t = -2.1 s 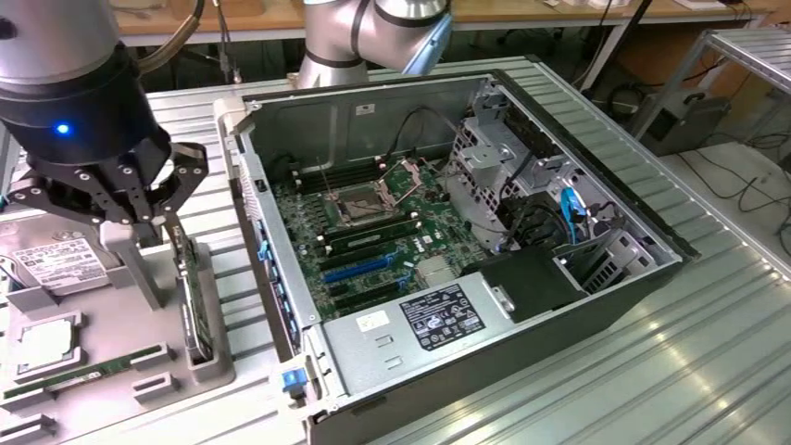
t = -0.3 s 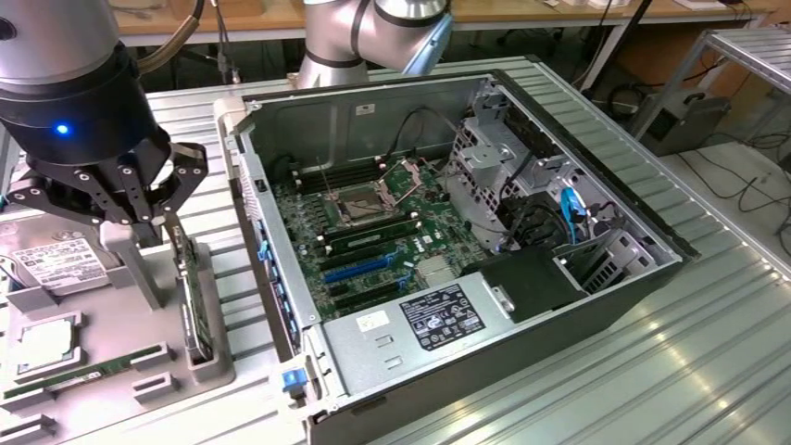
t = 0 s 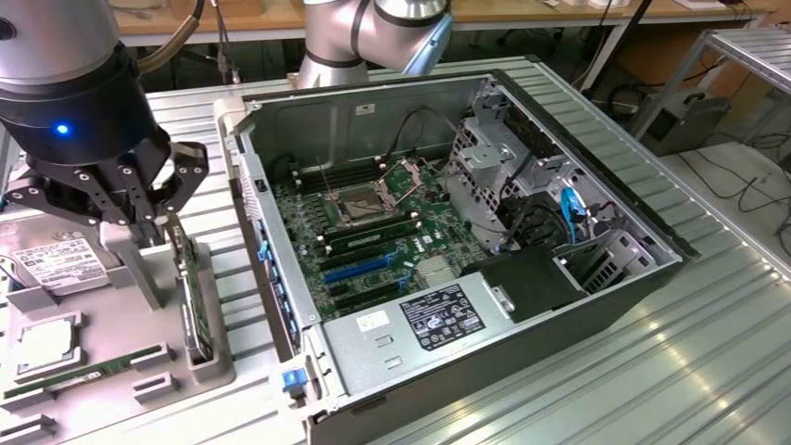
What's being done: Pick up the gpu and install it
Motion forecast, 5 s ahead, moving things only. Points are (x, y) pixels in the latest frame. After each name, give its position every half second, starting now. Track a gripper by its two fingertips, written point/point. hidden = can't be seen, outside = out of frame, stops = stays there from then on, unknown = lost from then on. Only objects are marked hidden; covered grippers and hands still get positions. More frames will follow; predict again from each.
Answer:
gripper: (156, 240)/(154, 241) (168, 240)/(143, 244) (180, 245)/(149, 252) (190, 253)/(160, 260) (195, 268)/(165, 274) (197, 273)/(168, 280) (198, 279)/(169, 286) (197, 286)/(169, 293) (198, 288)/(170, 295) (200, 291)/(173, 298) (201, 295)/(175, 302)

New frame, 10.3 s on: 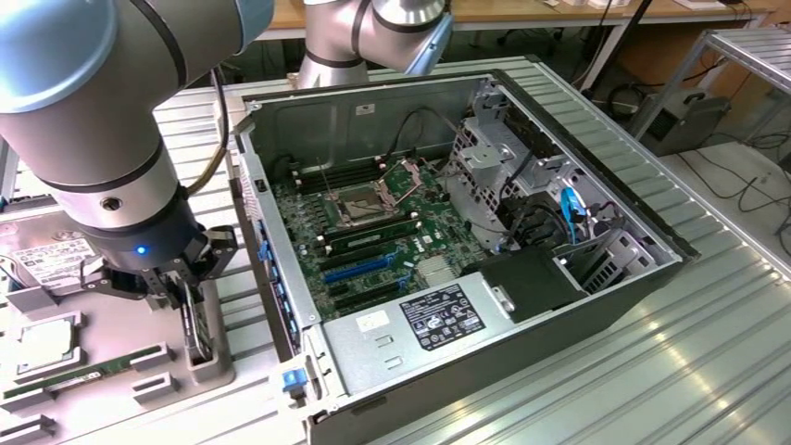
graphics card with black fan: (192, 298) (191, 296) (188, 292) (183, 286) (178, 275) (173, 264) (167, 247) (166, 226) (170, 204) (179, 180) (196, 159)
gripper: (196, 298)/(180, 302) (196, 297)/(180, 301) (193, 292)/(177, 297) (189, 284)/(172, 288) (183, 272)/(166, 277) (178, 260)/(160, 264) (174, 246)/(155, 250) (173, 230)/(153, 235) (178, 211)/(157, 215) (188, 188)/(165, 192) (206, 160)/(182, 163)

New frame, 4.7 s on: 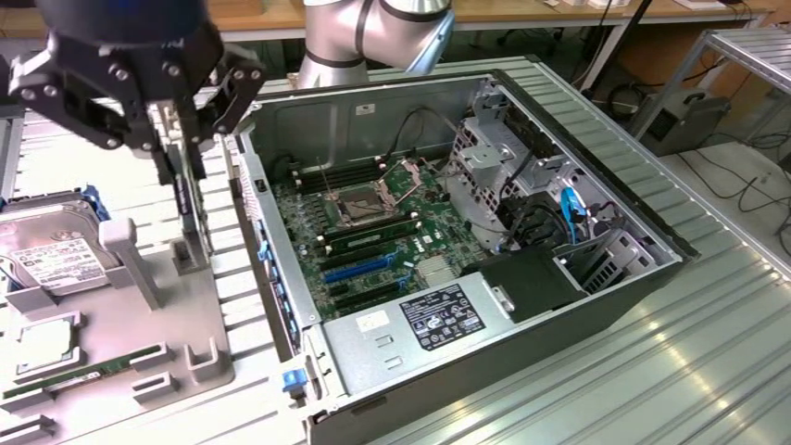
graphics card with black fan: (185, 169) (210, 155) (244, 145) (273, 144) (301, 145) (330, 147) (358, 148) (380, 149) (395, 150) (400, 153) (400, 154)
gripper: (194, 178)/(171, 182) (213, 151)/(190, 155) (254, 135)/(232, 138) (289, 134)/(269, 136) (317, 136)/(299, 138) (342, 139)/(325, 141) (366, 142)/(349, 144) (389, 144)/(373, 146) (407, 145)/(392, 147) stops

